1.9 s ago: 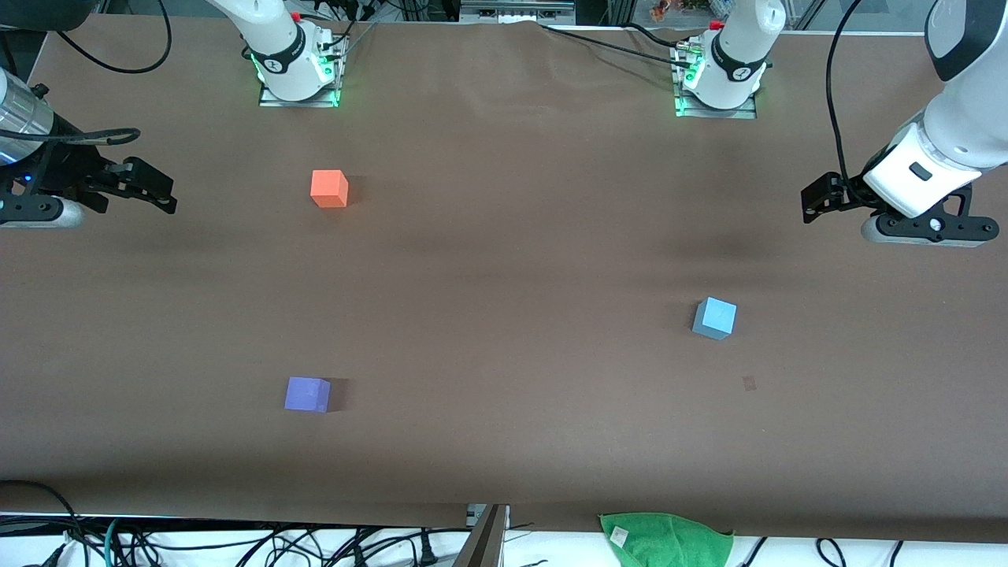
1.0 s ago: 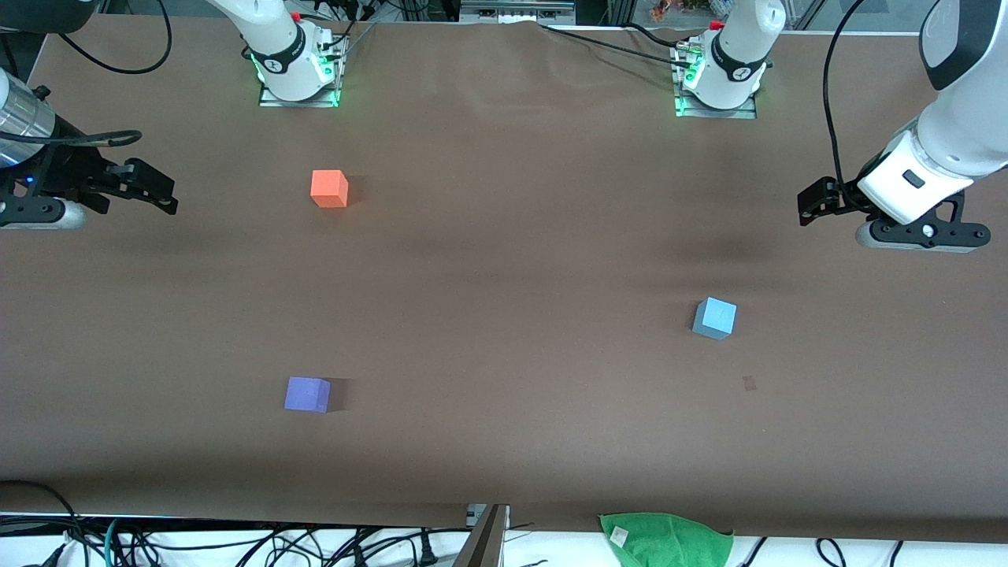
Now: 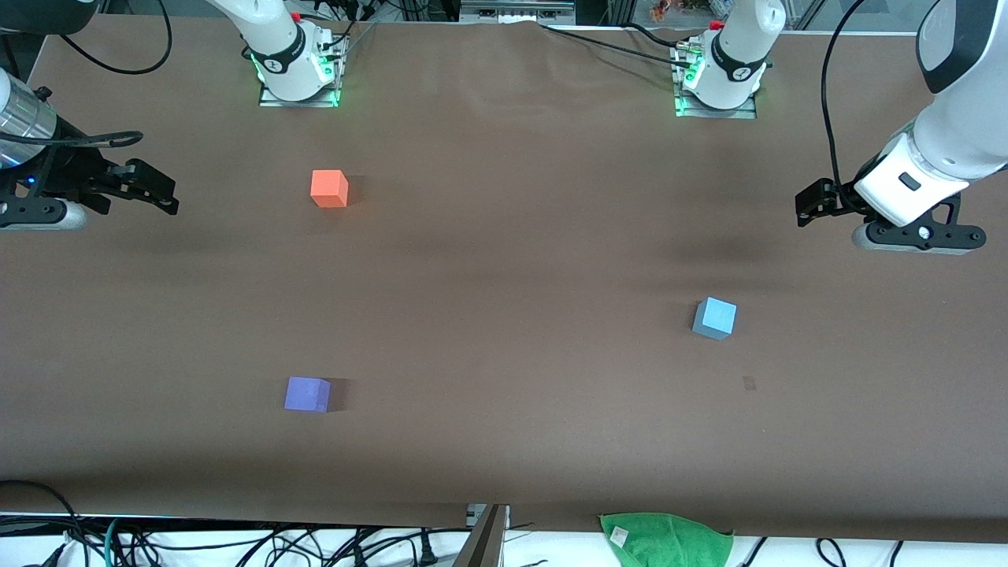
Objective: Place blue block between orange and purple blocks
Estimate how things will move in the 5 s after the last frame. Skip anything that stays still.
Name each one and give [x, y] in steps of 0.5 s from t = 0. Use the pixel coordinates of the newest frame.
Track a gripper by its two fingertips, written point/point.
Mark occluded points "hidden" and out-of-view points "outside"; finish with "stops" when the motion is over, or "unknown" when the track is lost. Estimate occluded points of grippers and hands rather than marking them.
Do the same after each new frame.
robot's left gripper: [802, 220]/[863, 224] [798, 204]/[857, 210] [780, 246]/[836, 254] [728, 318]/[775, 327] [697, 312]/[740, 322] [699, 311]/[741, 323] [699, 314]/[729, 323] [673, 304]/[698, 314] [548, 253]/[573, 256] [506, 262]/[528, 263] [504, 258]/[546, 259]
robot's right gripper: [111, 208]/[173, 209] [113, 208]/[175, 209] [114, 208]/[176, 209] [114, 208]/[176, 209] [114, 208]/[176, 209] [113, 208]/[176, 209] [113, 208]/[175, 209] [111, 208]/[173, 209] [113, 211]/[175, 212] [128, 221]/[188, 222] [180, 249]/[235, 249]

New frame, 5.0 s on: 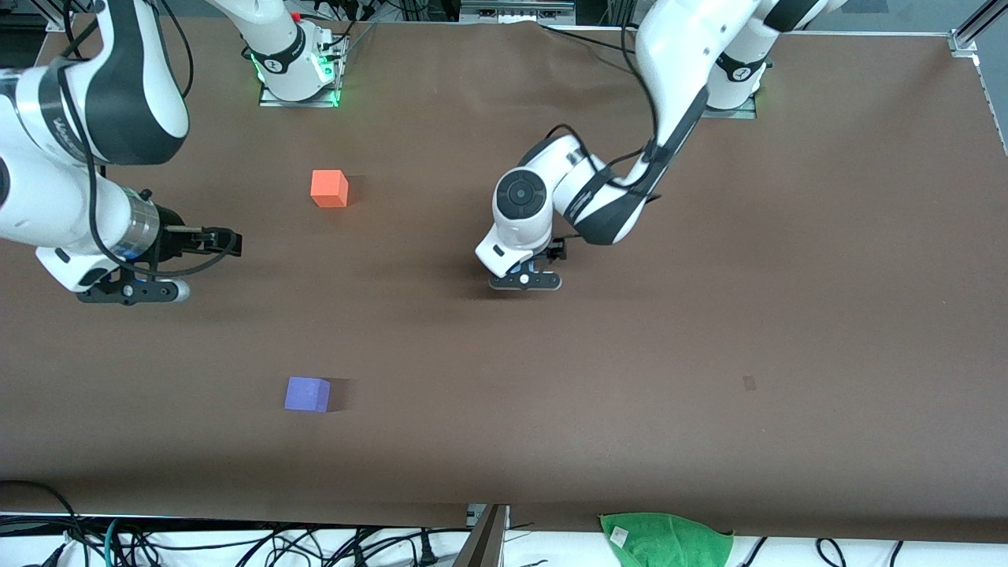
light blue block: hidden [518, 266] [518, 266] hidden hidden [518, 269] [436, 282] [345, 282] [329, 275] stops
robot's left gripper: [506, 256]/[548, 257] [616, 233]/[673, 233] [778, 214]/[844, 216] [814, 214]/[876, 216] [811, 199]/[872, 202] [809, 198]/[869, 201] [805, 196]/[866, 199] stops
robot's right gripper: [182, 250]/[236, 250] [240, 250]/[292, 247] [400, 267]/[446, 272] [490, 275]/[531, 282] [499, 268]/[539, 275] [505, 263]/[533, 269] [459, 280]/[484, 284] [318, 274]/[345, 274] [318, 270]/[343, 269] [310, 275]/[334, 276] [304, 280]/[344, 282]

